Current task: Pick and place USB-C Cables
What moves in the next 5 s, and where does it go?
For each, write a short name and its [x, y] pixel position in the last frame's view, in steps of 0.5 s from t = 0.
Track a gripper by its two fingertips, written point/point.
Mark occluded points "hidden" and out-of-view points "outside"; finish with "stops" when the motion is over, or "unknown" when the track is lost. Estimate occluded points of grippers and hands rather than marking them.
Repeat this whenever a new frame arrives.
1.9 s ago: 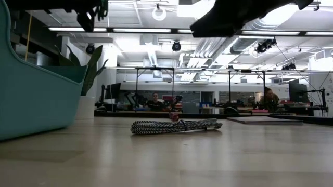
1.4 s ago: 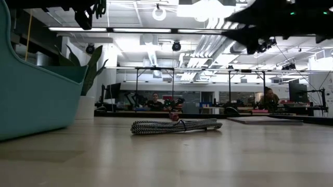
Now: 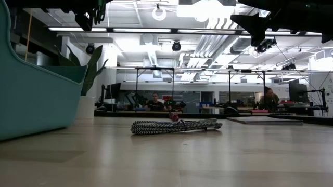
teal plastic bin: [37, 83] [38, 77] [38, 71] [38, 67] [41, 74] stops
robot's left gripper: outside outside outside outside outside [26, 39]/outside outside outside outside stops
robot's right gripper: [236, 1]/[230, 17] [236, 2]/[229, 18] [235, 3]/[229, 19] [234, 4]/[229, 19] [234, 4]/[229, 19] [234, 4]/[229, 20] [234, 5]/[229, 21] [233, 7]/[229, 22] [231, 13]/[229, 26] [231, 13]/[228, 27] [229, 1]/[223, 16]

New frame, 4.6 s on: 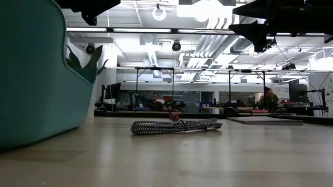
black-and-white braided cable: [176, 126] [176, 126] [176, 126] [176, 126] [176, 126] [175, 125] [210, 104] [171, 37] [145, 12] [141, 13] [140, 16]
robot's right gripper: [231, 12]/[228, 27] [220, 10]/[216, 24] [202, 57]/[196, 71] [189, 98]/[182, 102] [200, 124]/[192, 120] [201, 135]/[198, 133] [216, 113]/[216, 113] [171, 34]/[171, 34] [136, 4]/[136, 4] [138, 4]/[138, 4] [136, 13]/[136, 13]

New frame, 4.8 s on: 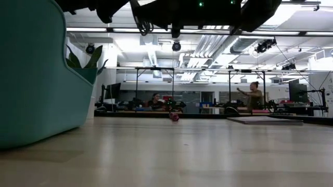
black-and-white braided cable: [140, 16] [140, 16] [125, 16] [109, 16] [94, 18] [79, 23] hidden hidden hidden hidden hidden
robot's left gripper: outside outside outside outside outside outside outside [44, 55]/[44, 55] [38, 79]/[33, 79] [44, 80]/[29, 80] [54, 81]/[19, 80]
robot's right gripper: [136, 11]/[136, 11] [136, 13]/[137, 13] [140, 16]/[146, 24] [161, 39]/[167, 44] [206, 19]/[205, 33] [208, 16]/[206, 30] [207, 21]/[206, 33] [206, 24]/[206, 36] [206, 29]/[207, 40] [206, 31]/[207, 42] [206, 32]/[207, 43]

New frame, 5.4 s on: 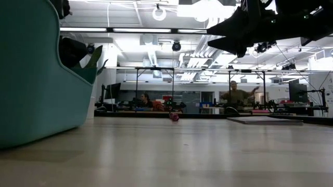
red bundled cable: [174, 117] [174, 117] [174, 117] [174, 117] [174, 117] [174, 117] [174, 117] [176, 117] [177, 118] [205, 103] [198, 30]
robot's left gripper: [57, 81]/[24, 79] outside outside outside outside outside outside outside outside outside outside
robot's right gripper: [206, 32]/[207, 44] [206, 33]/[207, 44] [206, 33]/[207, 44] [206, 33]/[208, 45] [204, 40]/[210, 52] [179, 78]/[193, 83] [162, 107]/[177, 106] [167, 118]/[180, 118] [180, 117]/[181, 117] [216, 99]/[216, 99] [218, 26]/[218, 26]

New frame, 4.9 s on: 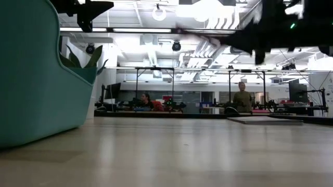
red bundled cable: [198, 35] [200, 7] hidden hidden [158, 3] [158, 4] [157, 5] [152, 8] [130, 15] [115, 19] [101, 10]
robot's left gripper: outside [118, 1]/outside outside outside outside outside outside outside outside outside outside
robot's right gripper: [219, 40]/[219, 41] outside outside outside outside outside outside/[165, 0] [175, 3]/[178, 12] [234, 27]/[237, 35] [242, 19]/[240, 32] [242, 20]/[240, 33]

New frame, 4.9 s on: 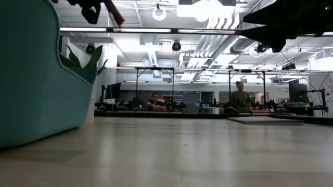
red bundled cable: [113, 12] [54, 4] hidden hidden hidden hidden hidden hidden hidden hidden hidden
robot's left gripper: outside outside [37, 69]/[37, 69] [32, 109]/[30, 110] [34, 109]/[14, 111] [65, 41]/[36, 31] outside outside outside outside outside
robot's right gripper: [242, 19]/[240, 32] [242, 21]/[240, 34] [242, 23]/[240, 35] [242, 25]/[240, 37] [242, 29]/[241, 40] [242, 28]/[241, 40] [242, 29]/[241, 41] [241, 24]/[240, 36] [231, 15]/[233, 25] [232, 14]/[235, 21] [249, 6]/[250, 16]

